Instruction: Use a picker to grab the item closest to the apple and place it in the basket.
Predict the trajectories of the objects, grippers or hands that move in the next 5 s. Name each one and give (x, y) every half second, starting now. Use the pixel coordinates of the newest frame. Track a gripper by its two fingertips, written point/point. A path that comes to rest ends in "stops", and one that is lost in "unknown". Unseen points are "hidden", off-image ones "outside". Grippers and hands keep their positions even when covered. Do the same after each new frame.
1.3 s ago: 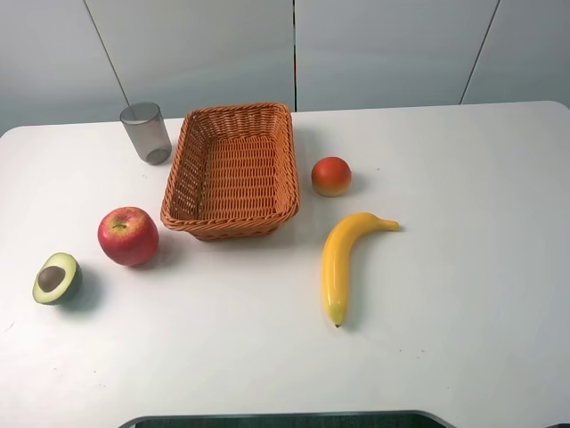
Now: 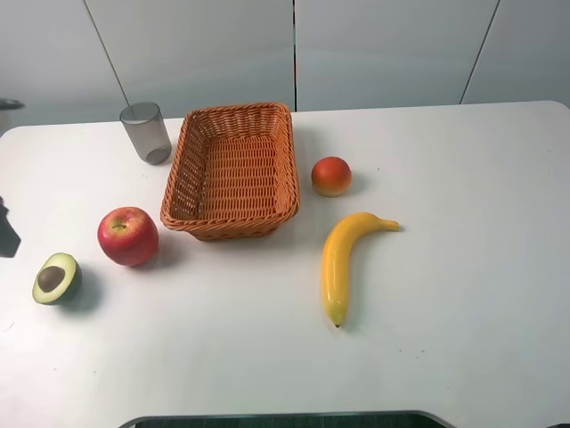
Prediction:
halved avocado with pit: (57, 279) (57, 279) (57, 279) (57, 279) (57, 279) (57, 279) (57, 279) (57, 279) (58, 280) (33, 253) (6, 203)
black robot gripper: (12, 256)/(0, 250) (69, 258)/(2, 252) (60, 279)/(0, 273) (65, 286)/(4, 282) (71, 294)/(10, 290) (80, 292)/(20, 288) (88, 294)/(32, 289) (90, 297)/(38, 292) (87, 296)/(40, 291) (68, 268)/(15, 261) (46, 216)/(0, 209)

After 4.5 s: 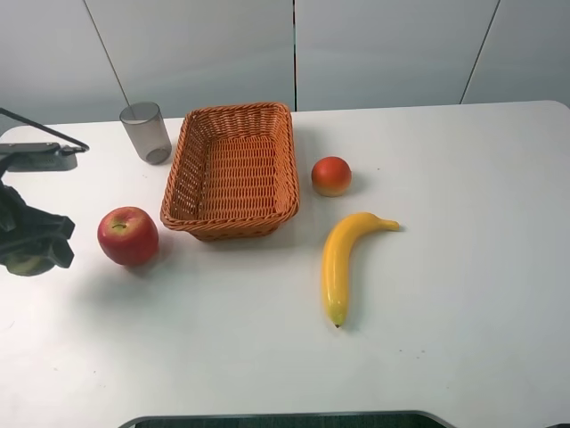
halved avocado with pit: (31, 251) (11, 202) (123, 166) (231, 132) (242, 146) (253, 161) (259, 166) stops
black robot gripper: (67, 267)/(13, 259) (51, 214)/(4, 207) (158, 180)/(108, 170) (261, 148)/(209, 134) (265, 159)/(220, 143) (269, 170)/(231, 152) (268, 169)/(223, 150) (211, 148)/(155, 135) (122, 126)/(57, 122) outside outside

